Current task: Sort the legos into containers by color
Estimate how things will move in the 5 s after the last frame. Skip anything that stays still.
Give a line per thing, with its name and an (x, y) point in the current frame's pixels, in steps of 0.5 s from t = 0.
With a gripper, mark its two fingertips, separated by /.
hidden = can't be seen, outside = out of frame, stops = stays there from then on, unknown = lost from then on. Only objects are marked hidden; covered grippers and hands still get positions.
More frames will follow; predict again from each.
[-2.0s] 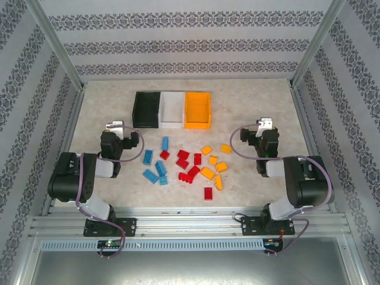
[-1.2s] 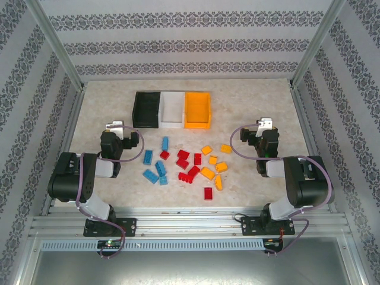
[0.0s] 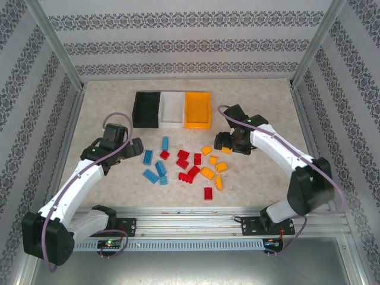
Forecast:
orange rectangular lego: (226, 148) (226, 148) (226, 149) (227, 149) (227, 147) (225, 142) (211, 119) (196, 111) (195, 117) stops
robot's left gripper: (115, 151)/(137, 145) (123, 160)/(144, 156) (124, 161)/(146, 157) (126, 161)/(147, 157) (126, 161)/(147, 157) (130, 158)/(150, 153) (134, 158)/(152, 150) (132, 160)/(149, 152) (132, 162)/(150, 154) (140, 162)/(156, 154) (141, 161)/(157, 154)
robot's right gripper: (220, 147)/(239, 151) (218, 148)/(234, 153) (222, 145)/(235, 149) (222, 148)/(232, 152) (223, 148)/(231, 151) (220, 140)/(228, 143) (203, 109)/(211, 113) (192, 104)/(200, 109) (195, 107)/(207, 113) (216, 152)/(230, 154) (215, 164)/(227, 163)

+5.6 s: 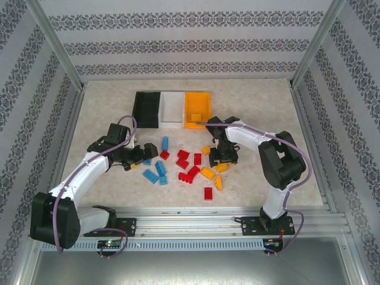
orange rectangular lego: (221, 167) (224, 168) (221, 141) (200, 112) (199, 114) (199, 113) (199, 113) (199, 113) (199, 113) (199, 113) hidden
small orange square lego: (213, 160) (213, 160) (213, 160) (213, 160) (213, 160) (213, 160) (213, 160) (213, 160) (215, 156) (212, 137) (200, 118)
robot's left gripper: (140, 163)/(157, 155) (140, 165)/(157, 156) (140, 164)/(157, 155) (139, 163)/(156, 155) (137, 165)/(154, 158) (147, 168)/(164, 163) (149, 164)/(166, 159) (147, 165)/(164, 159) (147, 165)/(164, 160) (148, 164)/(165, 158) (146, 169)/(163, 163)
robot's right gripper: (216, 167)/(228, 165) (219, 169)/(227, 168) (215, 140)/(223, 143) (196, 110)/(203, 114) (193, 104)/(204, 109) (214, 152)/(227, 155) (208, 161)/(220, 163) (208, 161)/(218, 162) (214, 160)/(220, 161) (208, 134)/(214, 136) (196, 116)/(202, 118)

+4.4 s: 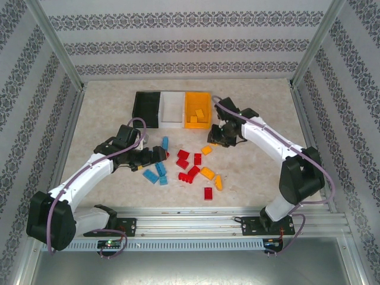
small orange square lego: (214, 141) (200, 118) (201, 120) (201, 120) (201, 120) (201, 120) (201, 120) (201, 120) (201, 120) (204, 121) (204, 121)
curved orange lego: (218, 182) (218, 182) (218, 182) (218, 182) (219, 182) (219, 179) (220, 163) (208, 127) (198, 110) (194, 110) (193, 110)
robot's left gripper: (148, 164)/(165, 158) (147, 168)/(164, 162) (144, 170)/(162, 165) (151, 168)/(169, 165) (154, 168)/(171, 165) (153, 168)/(171, 164) (153, 168)/(171, 164) (149, 165)/(167, 162) (142, 167)/(161, 163) (144, 160)/(161, 157) (153, 149)/(166, 149)
robot's right gripper: (212, 142)/(217, 144) (197, 117)/(203, 120) (193, 108)/(203, 112) (216, 169)/(229, 170) (215, 182)/(226, 182) (215, 184)/(224, 184) (220, 177)/(224, 178) (205, 127)/(209, 129) (196, 110)/(200, 112) (198, 110)/(207, 114) (214, 142)/(223, 146)

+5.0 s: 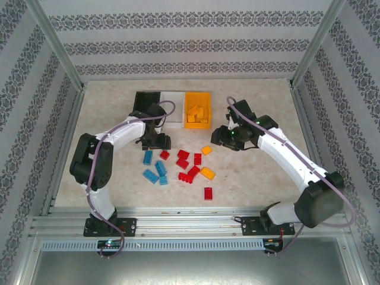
narrow blue lego: (165, 143) (164, 144) (165, 132) (172, 122) (177, 116) (179, 113) stops
long orange lego: (207, 173) (207, 173) (207, 173) (207, 173) (207, 173) (207, 173) (207, 173) (208, 173) (209, 172) (209, 132) (198, 112)
robot's left gripper: (153, 149)/(166, 149) (161, 147)/(168, 148) (163, 139)/(167, 139) (174, 114)/(178, 114) (172, 114)/(177, 114) (168, 114)/(177, 115) (148, 140)/(161, 139) (138, 155)/(150, 152) (136, 156)/(149, 153) (136, 161)/(148, 157) (135, 163)/(148, 160)
robot's right gripper: (213, 142)/(223, 145) (216, 150)/(226, 153) (216, 153)/(226, 157) (215, 156)/(224, 159) (217, 162)/(228, 166) (213, 166)/(225, 169) (203, 174)/(216, 171) (204, 176)/(215, 171) (207, 176)/(212, 173) (210, 133)/(215, 135) (194, 109)/(199, 112)

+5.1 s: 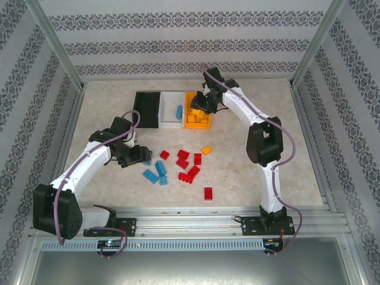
long orange lego: (195, 109) (193, 114) (192, 116) (192, 116) (192, 116) (192, 116) (192, 116) (192, 116) (192, 116) (192, 116) hidden
blue rectangular lego: (148, 157) (147, 157) (147, 153) (148, 144) (148, 134) (161, 109) (169, 110) (169, 116) stops
red rectangular lego: (208, 194) (208, 194) (208, 194) (208, 194) (208, 194) (208, 194) (208, 194) (208, 194) (208, 194) (196, 163) (161, 118)
robot's left gripper: (135, 163)/(148, 160) (136, 166)/(149, 162) (140, 161)/(151, 159) (146, 158)/(150, 157) (148, 135)/(152, 134) (161, 108)/(164, 106) (164, 105)/(172, 101) (159, 109)/(169, 104) (149, 126)/(159, 122) (139, 148)/(150, 144) (131, 164)/(142, 159)
robot's right gripper: (193, 109)/(199, 111) (191, 106)/(200, 111) (194, 117)/(204, 121) (200, 138)/(211, 142) (201, 141)/(212, 145) (202, 144)/(213, 147) (199, 171)/(213, 171) (200, 196)/(214, 195) (204, 197)/(214, 196) (190, 168)/(197, 168) (156, 115)/(160, 118)

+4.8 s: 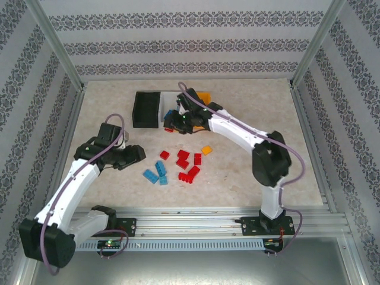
red rectangular lego: (170, 126) (147, 105) (147, 107) (147, 107) (147, 107) (147, 106) (147, 106) (147, 106) hidden (148, 110) (148, 110)
small red square lego: (164, 155) (164, 155) (164, 155) (164, 155) (164, 155) (164, 155) (162, 154) (151, 133) (147, 114) (148, 116) (151, 116)
robot's left gripper: (132, 161)/(143, 156) (129, 169)/(140, 163) (126, 169)/(138, 163) (144, 157)/(156, 156) (158, 150)/(168, 153) (161, 152)/(171, 156) (162, 154)/(167, 156) (142, 130)/(148, 130) (144, 112)/(150, 111) (142, 110)/(149, 109) (140, 110)/(152, 109)
robot's right gripper: (166, 127)/(172, 129) (144, 103)/(148, 107) (145, 97)/(153, 103) (181, 121)/(191, 126) (206, 161)/(217, 166) (203, 165)/(216, 170) (199, 161)/(212, 165) (194, 157)/(205, 158) (193, 161)/(203, 162) (195, 161)/(203, 161) (196, 159)/(202, 160)

